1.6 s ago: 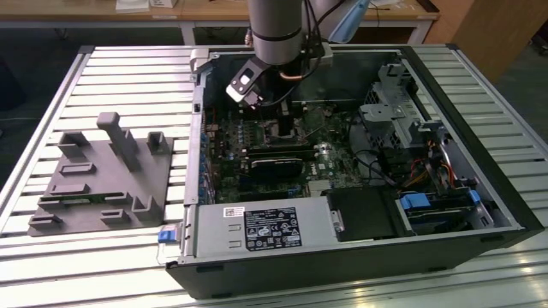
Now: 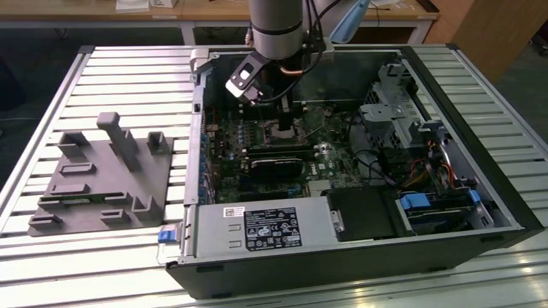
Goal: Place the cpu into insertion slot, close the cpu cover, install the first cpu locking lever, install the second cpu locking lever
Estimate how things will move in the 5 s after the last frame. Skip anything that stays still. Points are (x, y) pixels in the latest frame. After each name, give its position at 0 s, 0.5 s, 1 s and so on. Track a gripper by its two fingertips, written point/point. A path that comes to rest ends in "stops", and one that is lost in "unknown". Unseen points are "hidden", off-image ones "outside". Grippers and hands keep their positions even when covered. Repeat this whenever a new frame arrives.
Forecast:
gripper: (285, 134)/(282, 119) (285, 131)/(283, 122) (284, 128)/(283, 125) (284, 127)/(284, 127) (284, 127)/(284, 127) (284, 127)/(284, 126) (284, 124)/(284, 124) stops

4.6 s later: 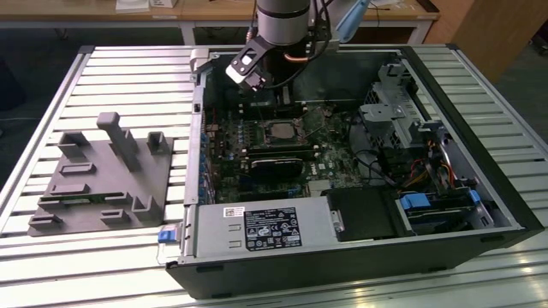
gripper: (282, 120)/(282, 120) (284, 120)/(284, 120) (287, 120)/(287, 120) (287, 118)/(287, 117) (289, 116)/(289, 116) (291, 116)/(291, 116) (291, 116)/(291, 116) (291, 116)/(291, 115) (292, 115)/(292, 115) (295, 115)/(295, 115) (297, 115)/(297, 114)

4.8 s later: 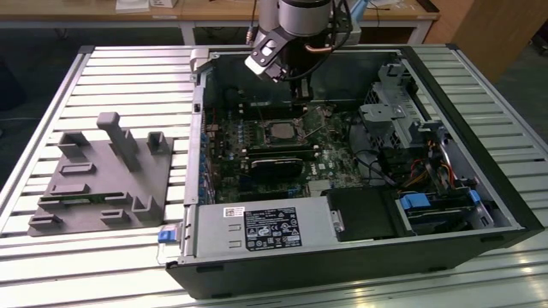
gripper: (297, 115)/(297, 114) (299, 114)/(299, 114) (301, 114)/(301, 114) (303, 114)/(303, 114) (307, 113)/(307, 113) (311, 113)/(311, 113) (314, 113)/(314, 113) (319, 112)/(319, 112) (329, 111)/(329, 111) (330, 114)/(330, 113) (332, 116)/(332, 115)

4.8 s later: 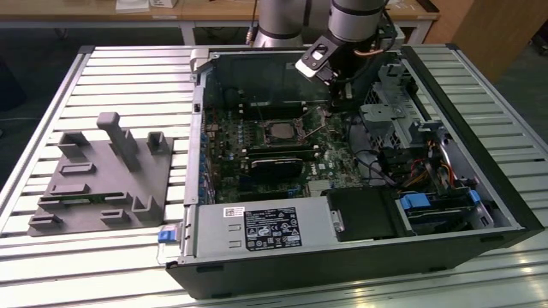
metal CPU socket cover: (313, 122) (313, 122) (313, 122) (313, 122) (312, 122) (312, 121) (309, 120) (306, 118) (301, 117) (289, 121) (283, 129)
gripper: (332, 115)/(332, 115) (332, 117)/(332, 117) (331, 119)/(331, 119) (329, 120)/(329, 120) (328, 120)/(328, 120) (327, 120)/(327, 120) (322, 120)/(322, 120) (316, 121)/(316, 120) (309, 121)/(309, 121) (303, 121)/(303, 121) (299, 121)/(299, 121)

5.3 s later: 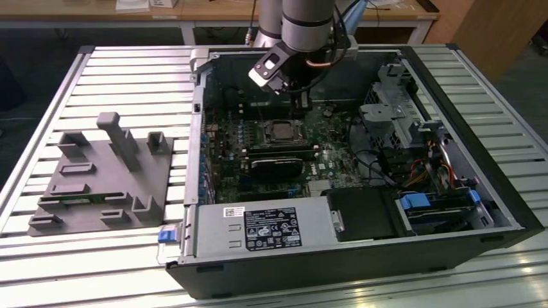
gripper: (296, 122)/(296, 122) (293, 124)/(292, 124) (289, 127)/(289, 127) (285, 130)/(285, 129) stops

